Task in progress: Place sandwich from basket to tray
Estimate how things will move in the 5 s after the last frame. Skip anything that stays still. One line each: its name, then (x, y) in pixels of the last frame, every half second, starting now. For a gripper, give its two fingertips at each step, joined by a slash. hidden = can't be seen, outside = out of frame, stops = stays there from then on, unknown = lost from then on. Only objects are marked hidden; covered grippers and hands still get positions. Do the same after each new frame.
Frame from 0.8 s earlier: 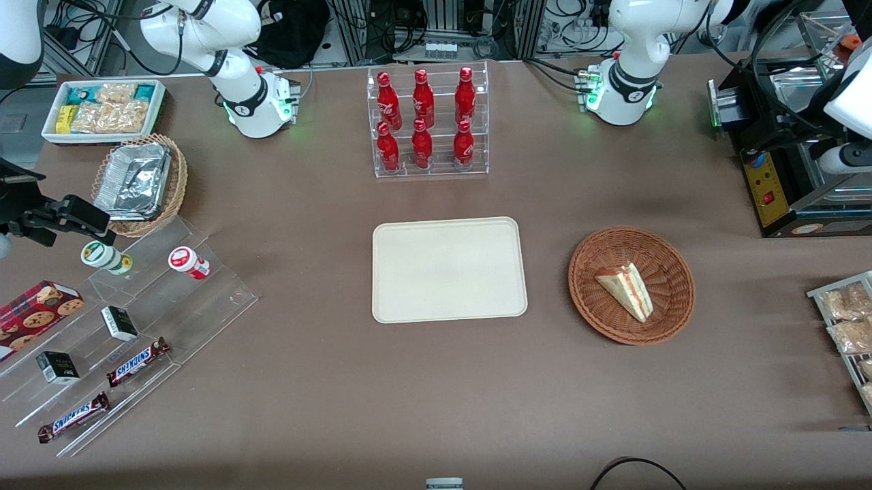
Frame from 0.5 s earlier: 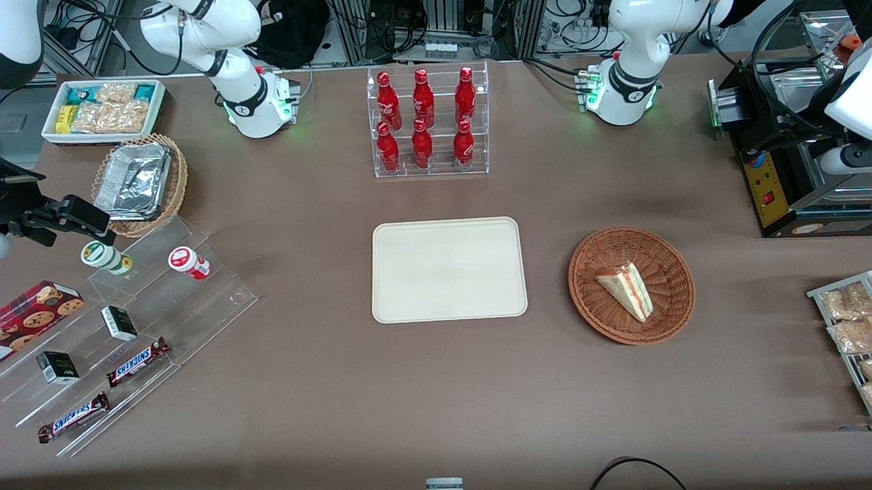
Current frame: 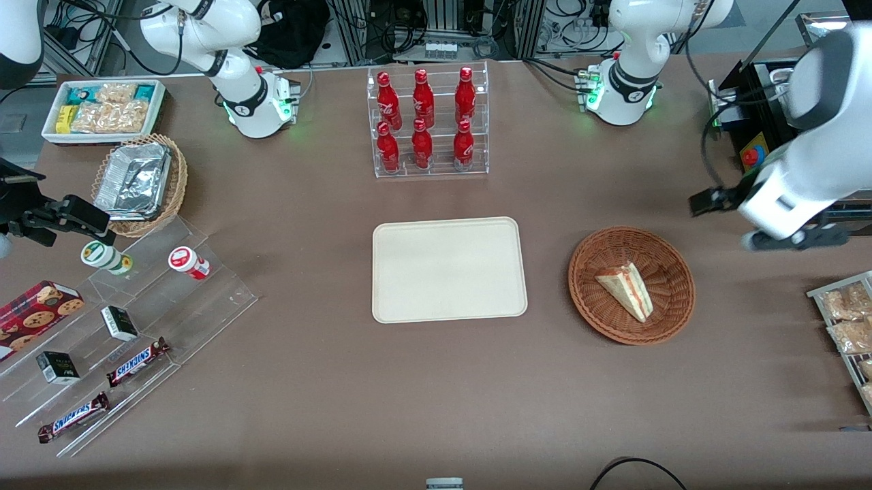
triangular sandwich: (627, 290) (627, 290) (627, 290) (627, 290) (627, 290) (620, 288) (568, 267) (486, 262) (447, 266) stops
gripper: (694, 212)/(745, 208) (650, 252)/(689, 238) (615, 268)/(646, 249) (606, 283)/(635, 264) (608, 286)/(627, 275) (621, 274)/(627, 271) (580, 239)/(587, 236) (476, 234)/(483, 233) (439, 247)/(445, 246) (441, 242)/(447, 242) (437, 243)/(454, 243)

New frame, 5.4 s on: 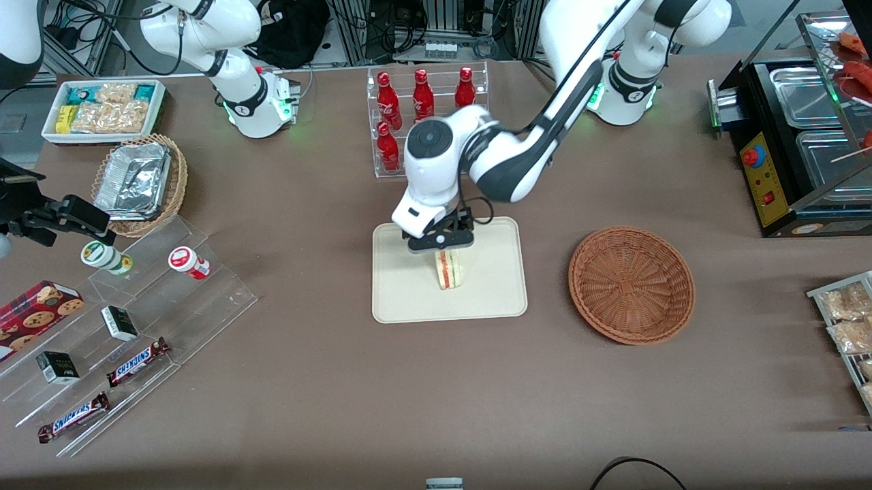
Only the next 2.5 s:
gripper: (420, 242)/(458, 237) (494, 240)/(537, 222) (630, 199)/(681, 178) (738, 166)/(798, 155) (744, 153)/(804, 150) (735, 164)/(795, 161)

